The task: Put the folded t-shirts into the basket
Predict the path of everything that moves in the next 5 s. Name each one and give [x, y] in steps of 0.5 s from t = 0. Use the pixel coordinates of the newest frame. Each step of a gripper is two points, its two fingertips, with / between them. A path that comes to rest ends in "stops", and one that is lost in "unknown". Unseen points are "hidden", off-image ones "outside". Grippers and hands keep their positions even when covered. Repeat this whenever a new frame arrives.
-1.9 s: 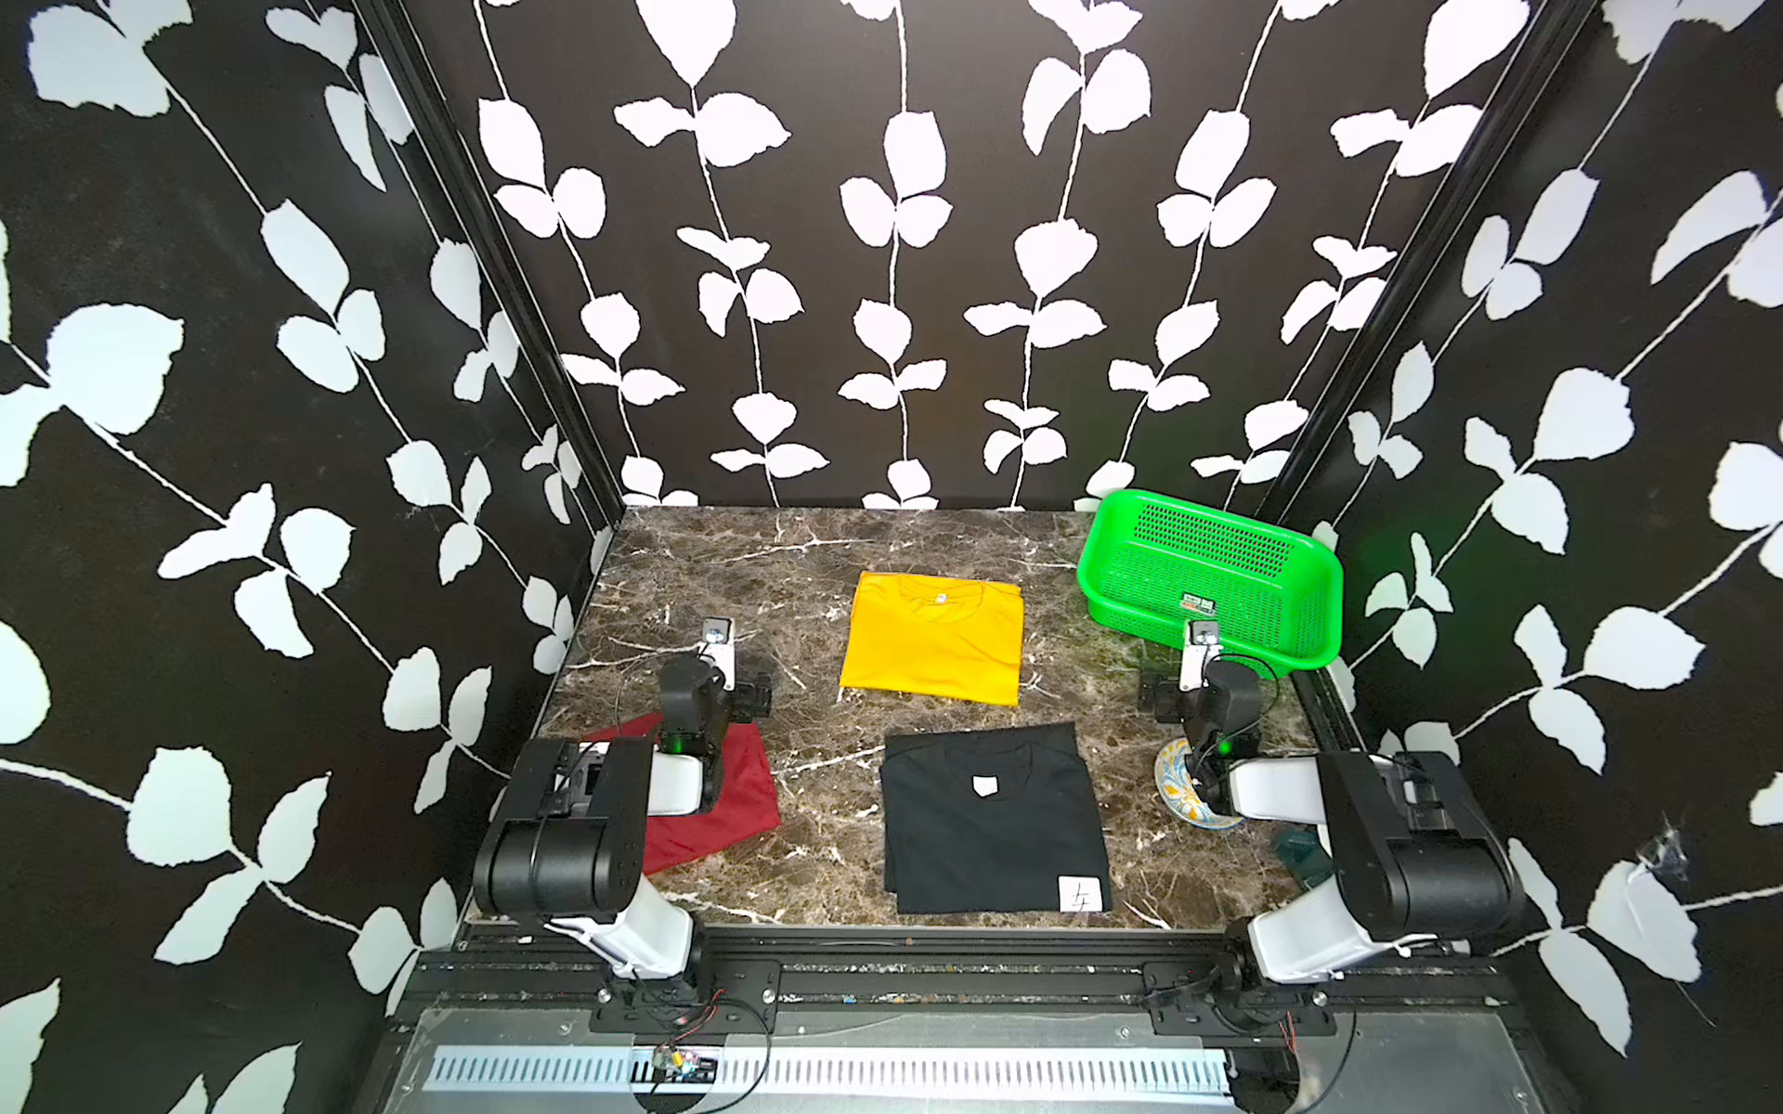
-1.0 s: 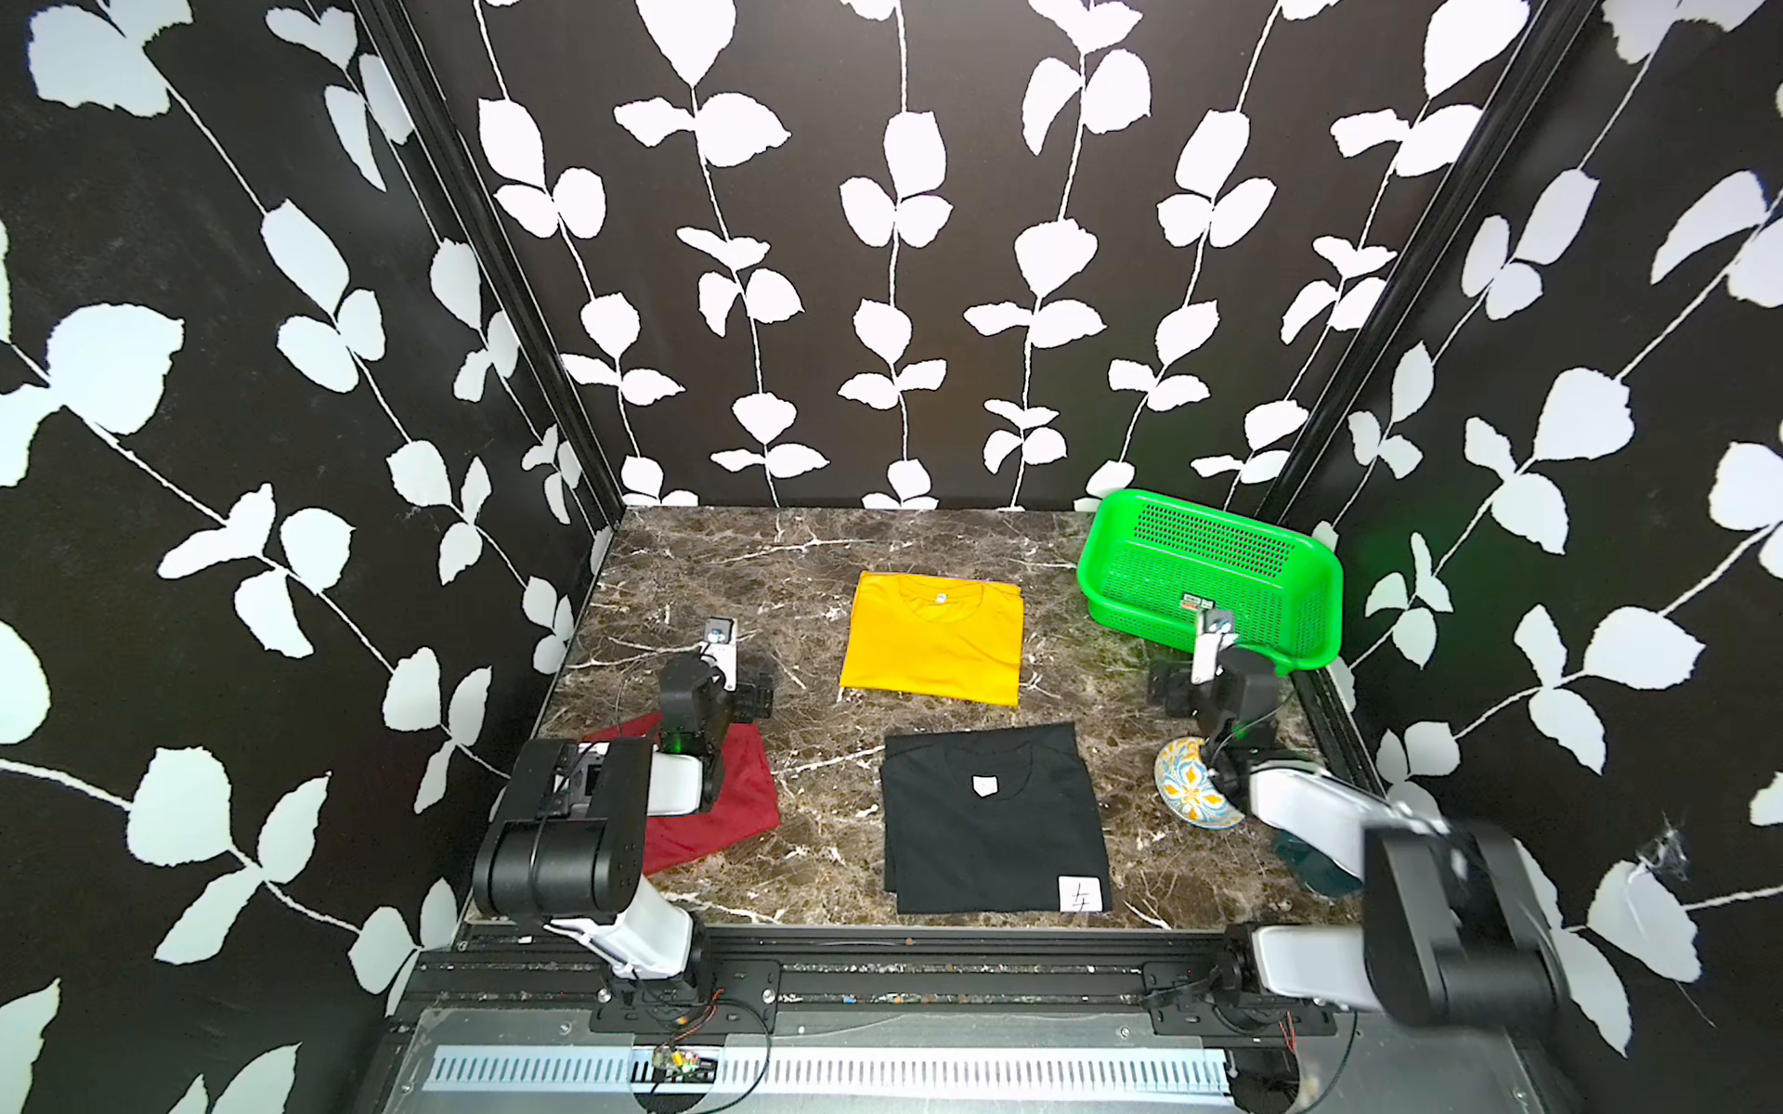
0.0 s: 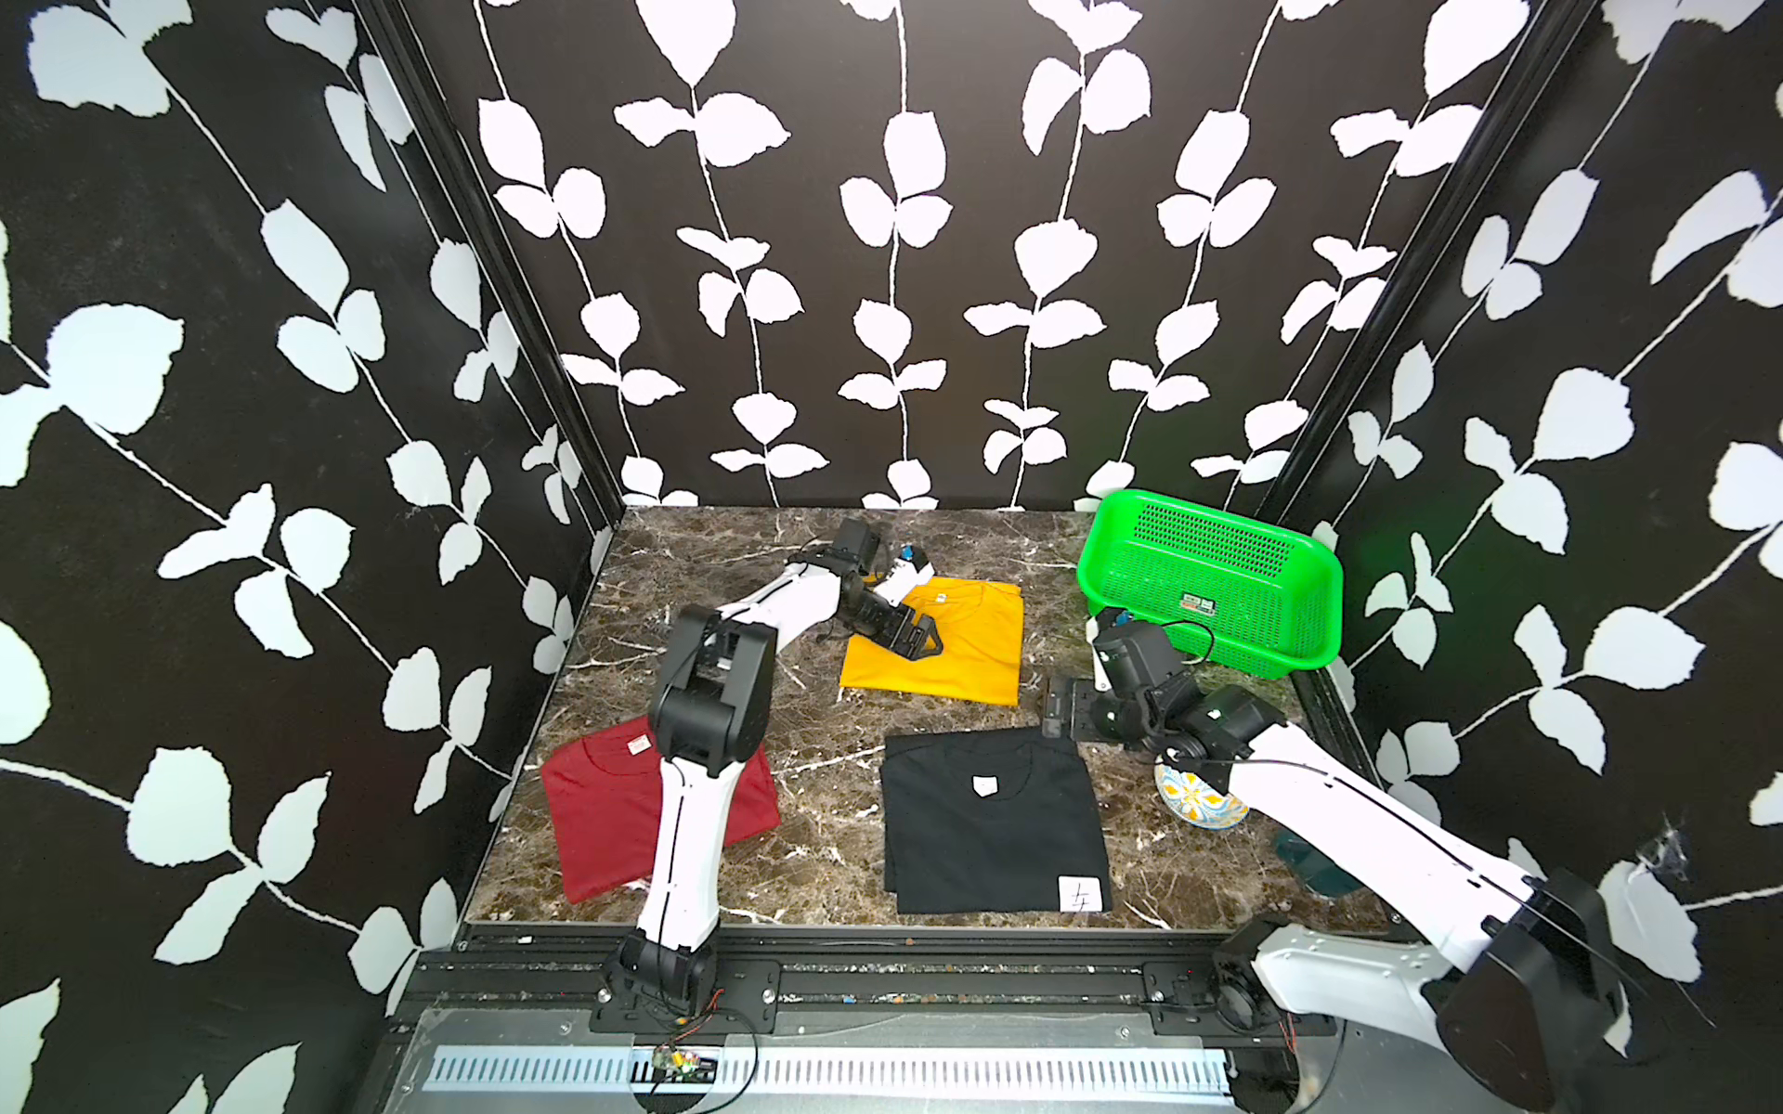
yellow folded t-shirt: [933, 638] [864, 624] [768, 614] [696, 618] stops
green plastic basket: [1209, 582] [1209, 582] [1209, 582] [1185, 580] [1064, 588] [978, 593] stops
robot's left gripper: [901, 631]/[940, 649] [825, 615]/[870, 621] [711, 610]/[764, 620] [658, 629]/[715, 633] [667, 605]/[728, 607] [701, 653]/[756, 655] [863, 720]/[887, 780] [889, 714]/[905, 770] [900, 754]/[905, 769] [918, 776]/[918, 778] [923, 774]/[923, 776]
robot's right gripper: [1037, 698]/[1101, 706] [1073, 657]/[1143, 672] [1072, 555]/[1130, 578] [1021, 548]/[1073, 562] [895, 602]/[943, 596] [832, 639]/[883, 626] [973, 721]/[1033, 720] [1050, 744]/[1116, 767] [1052, 730]/[1116, 768] [1025, 735]/[1075, 787] [1019, 722]/[1059, 779]

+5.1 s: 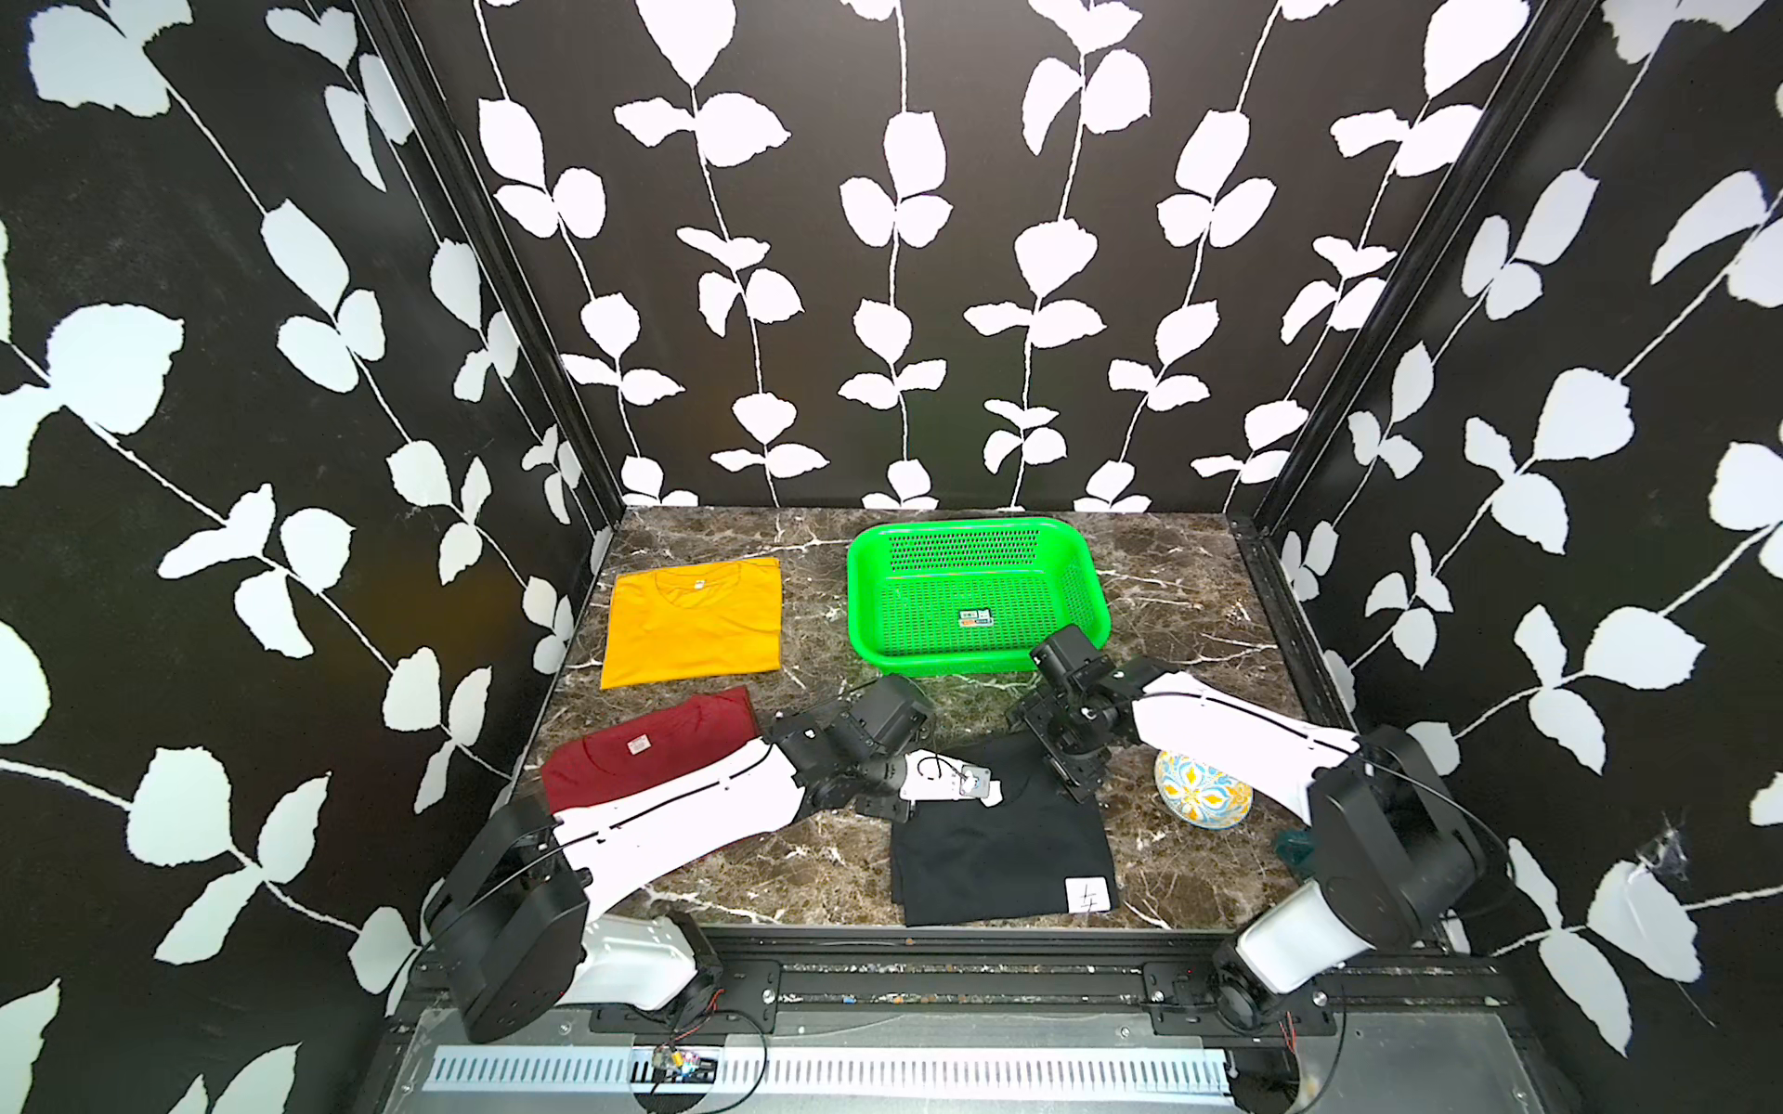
black folded t-shirt: [1000, 827] [995, 830] [978, 767] [982, 688] [988, 722] [1007, 807] [1003, 783] [1003, 738] [992, 749] [975, 735] [964, 724]
green plastic basket: [975, 593] [975, 593] [975, 593] [975, 593] [966, 613] [977, 694] stops
robot's left gripper: [925, 775]/[924, 776] [921, 779]/[921, 781] [919, 717]/[919, 719] [905, 619]/[905, 620] [902, 675]/[902, 676] [916, 774]/[915, 775] [927, 758]/[927, 759] [917, 711]/[917, 713] [894, 697]/[894, 698] [886, 700]/[886, 701] [881, 689]/[882, 692]
robot's right gripper: [1016, 729]/[1056, 786] [1033, 748]/[1041, 761] [1056, 714]/[1057, 717] [1046, 618]/[1047, 620] [1031, 645]/[1032, 648] [1059, 728]/[1060, 731] [1085, 713]/[1086, 716] [1068, 643]/[1069, 647] [1037, 654]/[1039, 657] [1019, 671]/[1020, 674] [1007, 654]/[1013, 668]

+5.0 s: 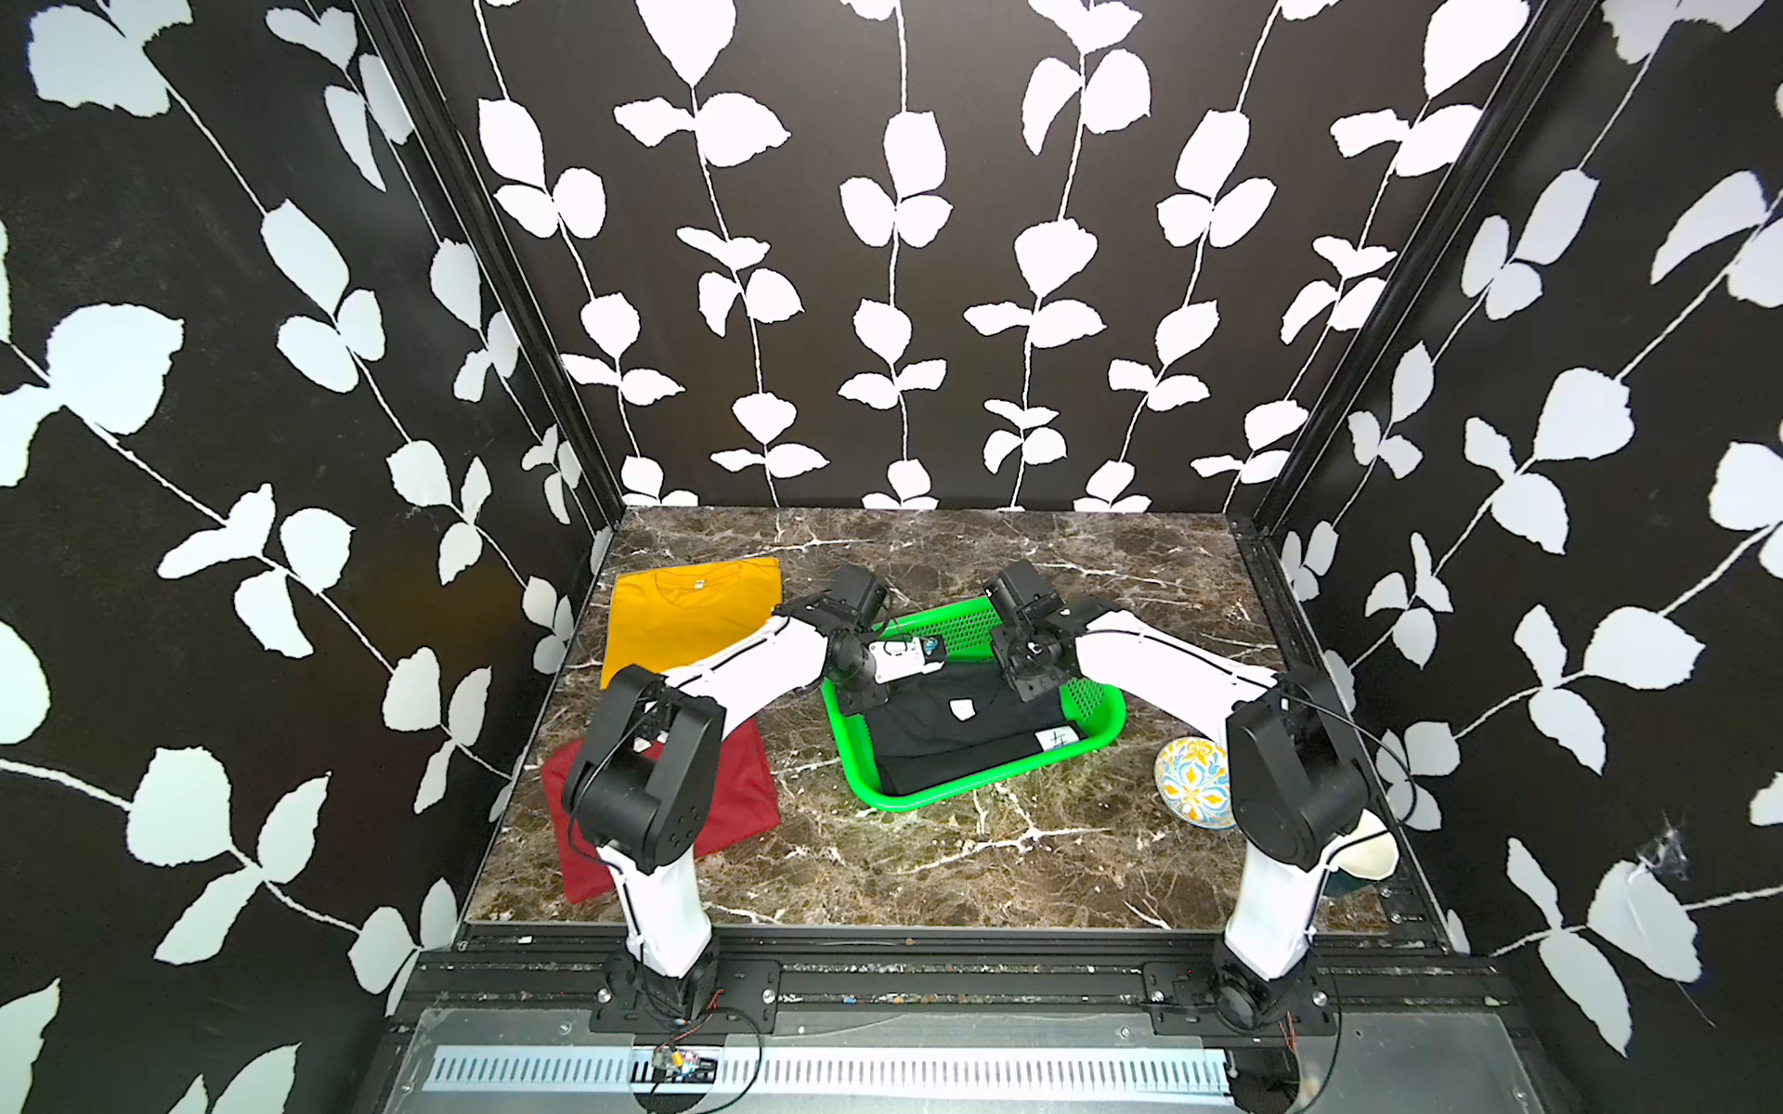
black folded t-shirt: [964, 724] [964, 718] [964, 716] [964, 716] [962, 716] [964, 716] [963, 708] [957, 653] [956, 629] stops
green plastic basket: [972, 696] [972, 696] [972, 696] [972, 696] [970, 696] [972, 696] [972, 689] [968, 638] [967, 613] stops
robot's left gripper: [882, 689]/[882, 690] [868, 623]/[890, 678] [719, 608]/[777, 649] [639, 668]/[706, 689] [646, 698]/[707, 720] [654, 699]/[714, 721] [659, 700]/[715, 722] [661, 700]/[716, 722] [654, 705]/[709, 729] [614, 714]/[674, 727] [607, 715]/[669, 725]
robot's right gripper: [1009, 658]/[1014, 670] [1004, 610]/[1018, 633] [860, 708]/[903, 695] [825, 760]/[850, 743] [832, 663]/[845, 658] [805, 715]/[841, 699] [829, 741]/[851, 731] [833, 692]/[843, 688] [796, 631]/[829, 624] [693, 797]/[716, 777] [731, 806]/[748, 798]

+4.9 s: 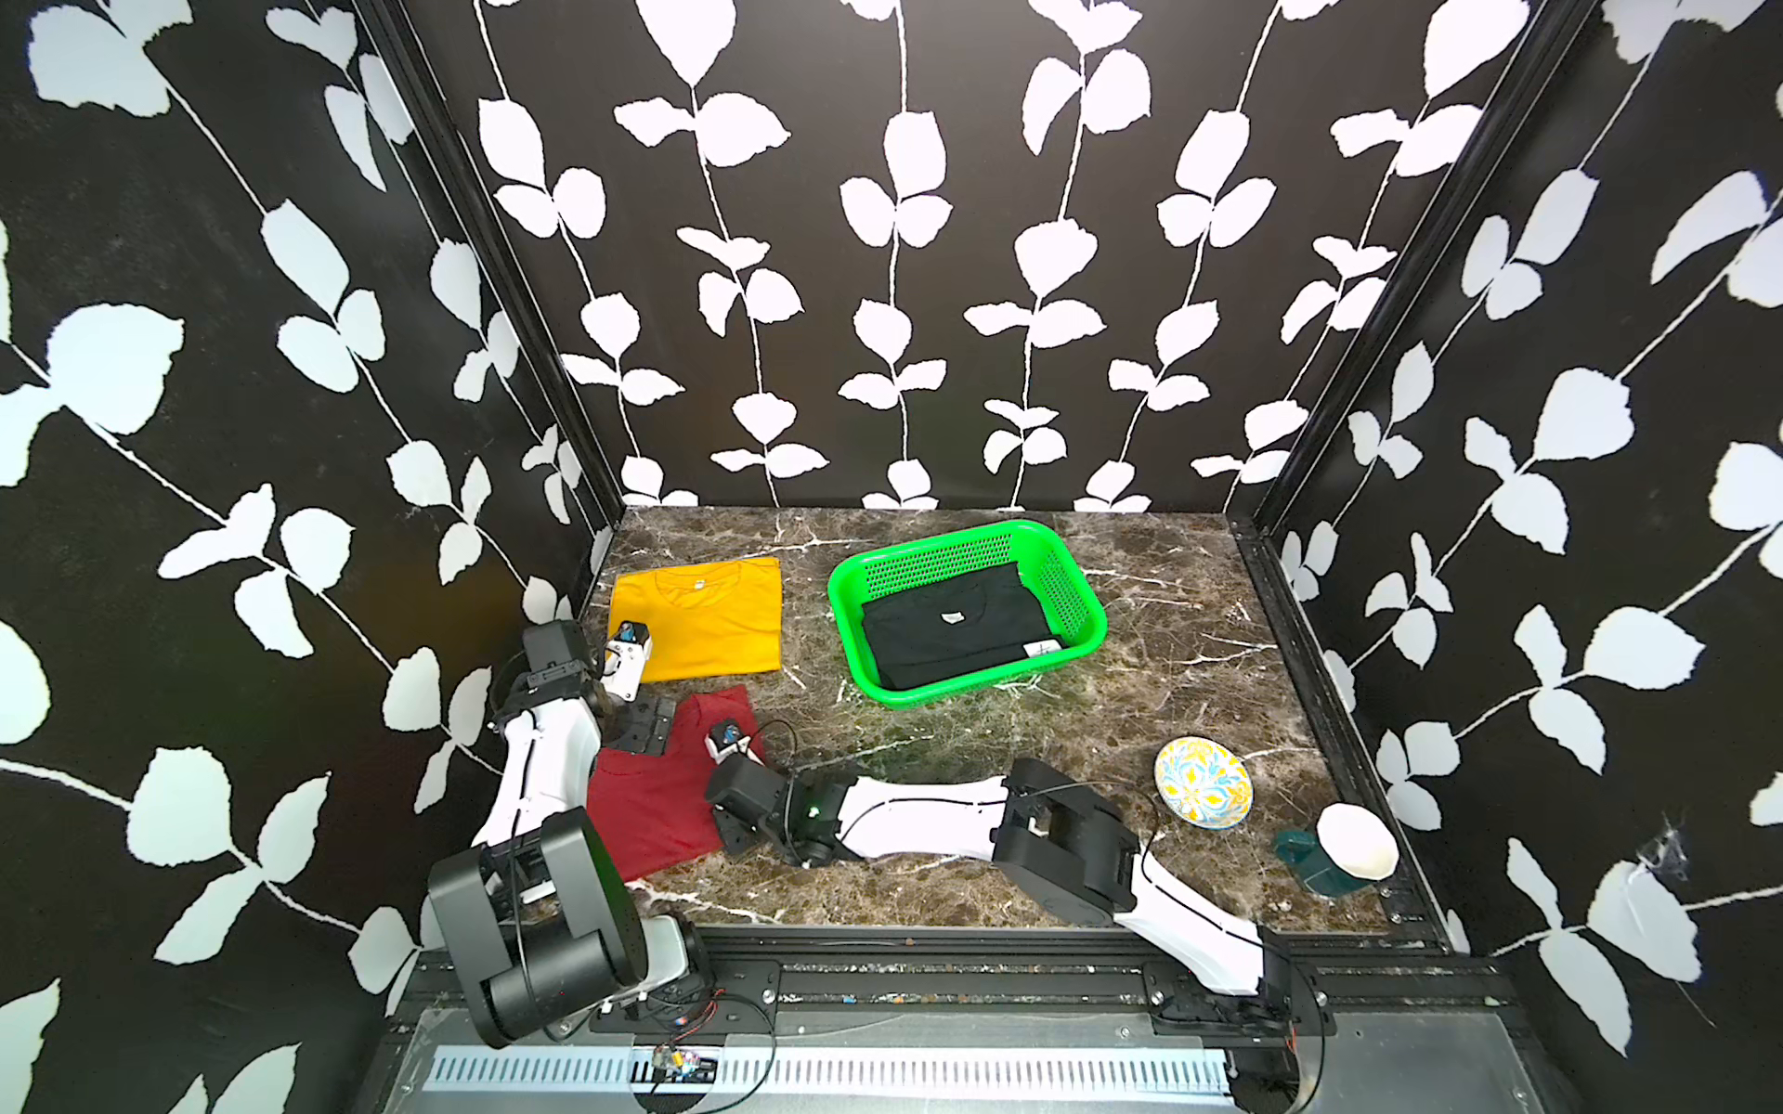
red folded t-shirt: [658, 794] [789, 817] [838, 826] [841, 827] [859, 843] [873, 852] [876, 852] [895, 831] [951, 737] [986, 653] [970, 646]
robot's left gripper: [605, 716]/[667, 725] [668, 716]/[717, 743] [741, 747]/[757, 797] [765, 764]/[766, 796] [777, 810]/[777, 811] [803, 804]/[803, 807] [810, 801]/[810, 803] [824, 789]/[824, 791] [870, 716]/[870, 718] [903, 619]/[903, 621] [890, 597]/[890, 599]
robot's right gripper: [722, 805]/[739, 796] [862, 848]/[884, 845] [898, 821]/[933, 816] [913, 801]/[952, 794] [930, 794]/[968, 789] [944, 795]/[975, 783] [930, 785]/[950, 780] [956, 771]/[957, 771] [1018, 706]/[1019, 705] [1057, 599]/[1058, 599] [1036, 582]/[1038, 582]

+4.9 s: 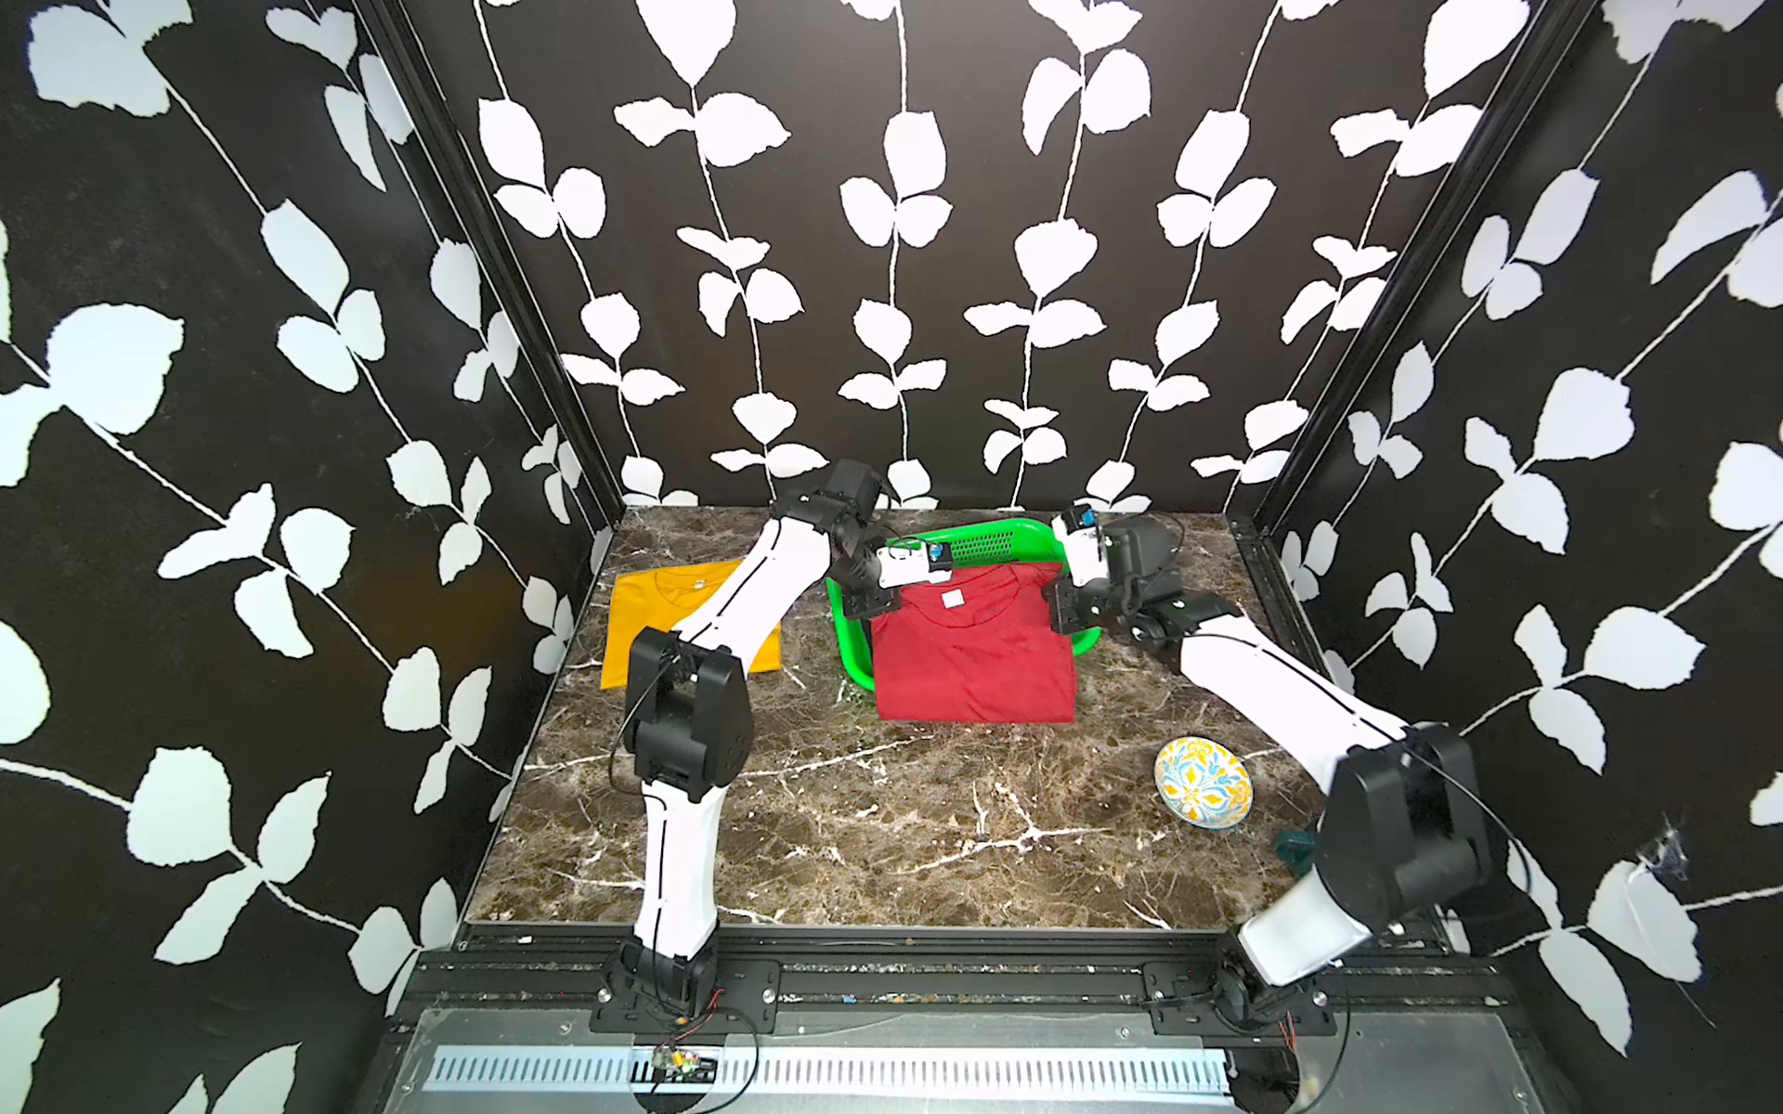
black folded t-shirt: [956, 627] [951, 608] [947, 652] [953, 673] [956, 685] [956, 685] [956, 685] [956, 685] [956, 685] [956, 685] hidden
red folded t-shirt: [972, 646] [963, 646] [967, 710] [974, 710] [972, 707] [958, 696] [958, 692] [962, 689] [962, 688] [961, 688] [956, 649]
green plastic basket: [967, 610] [957, 594] [956, 643] [963, 661] [966, 671] [964, 671] [964, 671] [964, 671] [964, 671] [964, 671] [958, 636]
robot's left gripper: [895, 603]/[896, 604] [885, 615]/[885, 617] [887, 702]/[887, 704] [893, 693]/[893, 694] [886, 655]/[886, 657] [877, 668]/[877, 669] [883, 668]/[884, 670] [883, 649]/[885, 657] [867, 605]/[885, 644] [711, 580]/[758, 612] [691, 618]/[730, 646]
robot's right gripper: [1043, 590]/[1044, 590] [1023, 587]/[1024, 587] [1028, 661]/[1029, 661] [1044, 660]/[1046, 659] [1052, 648]/[1053, 648] [1022, 644]/[1023, 644] [1026, 649]/[1027, 649] [1022, 627]/[1024, 627] [1028, 625]/[1043, 623] [929, 788]/[939, 766] [950, 722]/[962, 706]

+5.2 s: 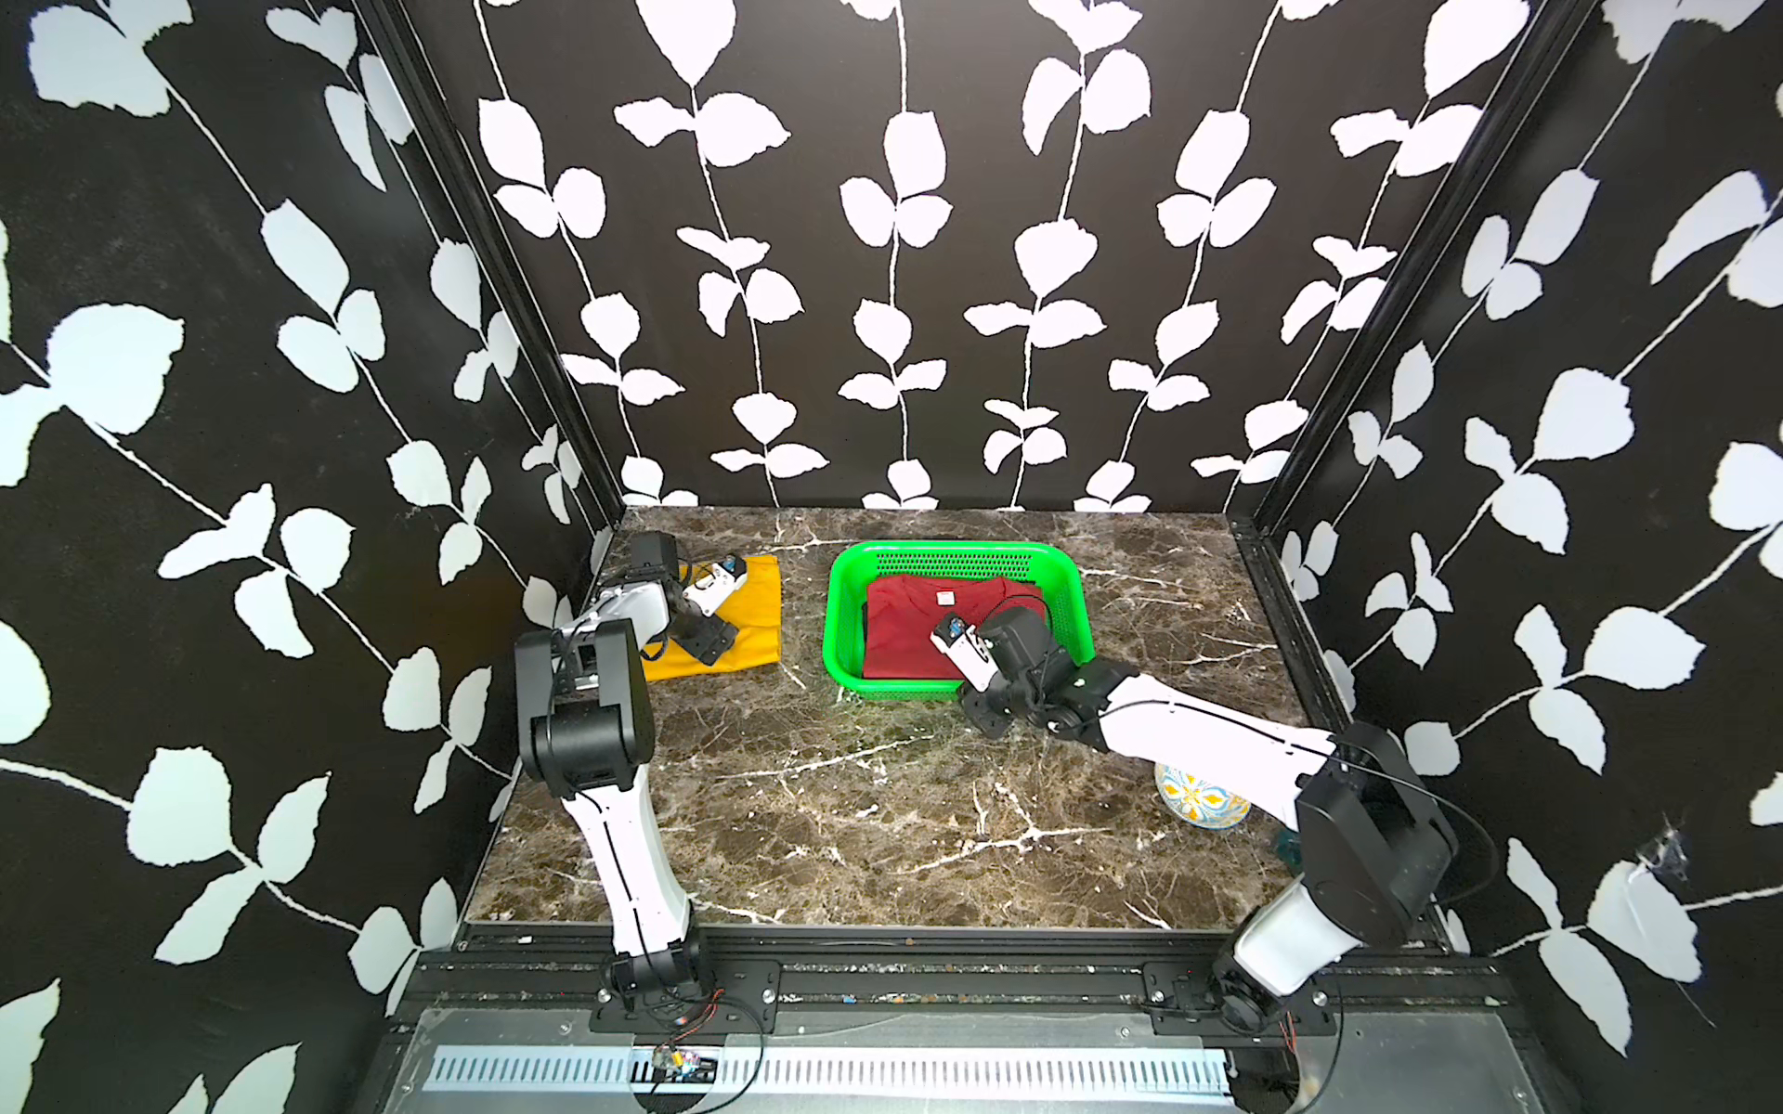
yellow folded t-shirt: [694, 618] [719, 682] [727, 752] [736, 759] [800, 811] [811, 824] [811, 824] [817, 830] [825, 837] stops
robot's left gripper: [696, 616]/[731, 645] [709, 686]/[739, 723] [718, 781]/[743, 830] [633, 700]/[684, 726] [660, 691]/[706, 716] [732, 726]/[753, 776] [728, 734]/[732, 775] [735, 775]/[734, 790] [748, 792]/[748, 793] [778, 774]/[778, 775] [778, 780]/[778, 782]
robot's right gripper: [955, 696]/[969, 682] [886, 736]/[898, 717] [822, 831]/[832, 809] [734, 792]/[750, 773] [838, 853]/[850, 838] [929, 882]/[946, 871] [901, 831]/[922, 820] [912, 799]/[934, 790] [909, 797]/[931, 791] [893, 791]/[912, 771] [892, 800]/[902, 734]

